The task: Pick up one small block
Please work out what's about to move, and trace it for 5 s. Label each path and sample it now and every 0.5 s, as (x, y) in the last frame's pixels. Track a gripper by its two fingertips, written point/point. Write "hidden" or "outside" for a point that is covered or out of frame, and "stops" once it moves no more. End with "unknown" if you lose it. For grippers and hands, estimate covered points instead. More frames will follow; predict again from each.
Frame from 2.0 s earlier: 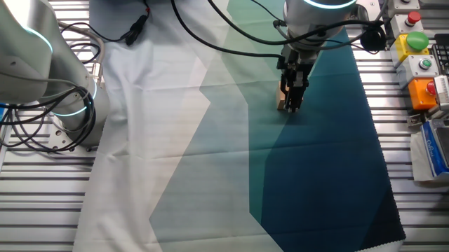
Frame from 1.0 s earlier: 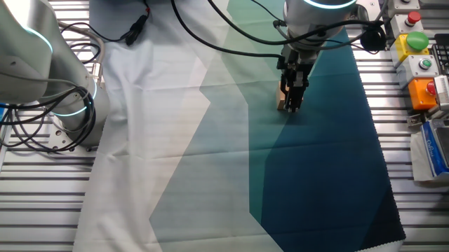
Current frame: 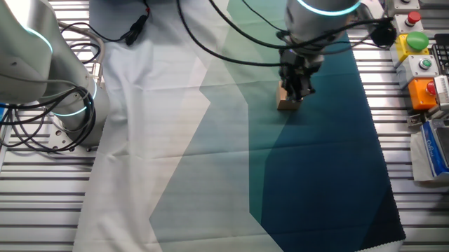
gripper: (287, 86)/(292, 98) (299, 93)/(299, 93) (306, 92)/(306, 92) (304, 91)/(304, 91) (293, 97)/(293, 97) (285, 98)/(285, 98) (297, 96)/(297, 96) (306, 91)/(306, 91) (306, 85)/(306, 85) (306, 85)/(306, 85) (296, 87)/(296, 87)

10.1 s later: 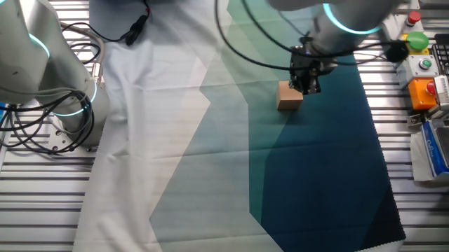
gripper: (293, 85)/(293, 85) (292, 86)/(292, 86) (293, 86)/(293, 86) (293, 84)/(293, 85) (292, 75)/(295, 89) (294, 67)/(301, 97) (294, 67)/(302, 101) (293, 70)/(300, 103) (292, 70)/(298, 103) (290, 74)/(295, 104) (289, 77)/(294, 103)

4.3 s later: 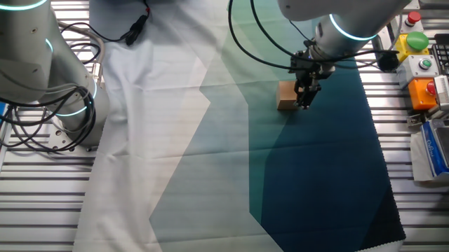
gripper: (291, 72)/(296, 103) (289, 77)/(294, 102) (289, 79)/(294, 104) (289, 83)/(293, 103) (289, 84)/(293, 103) (289, 84)/(293, 103) (289, 84)/(293, 103) (289, 84)/(293, 103) (294, 79)/(298, 98) stops

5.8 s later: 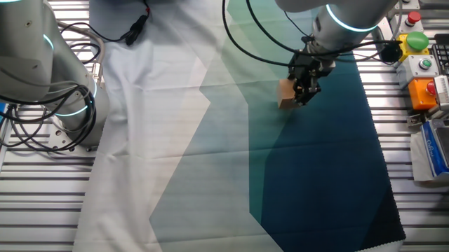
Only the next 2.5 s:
small wooden block: (290, 94) (290, 92) (285, 89) (283, 88) stops

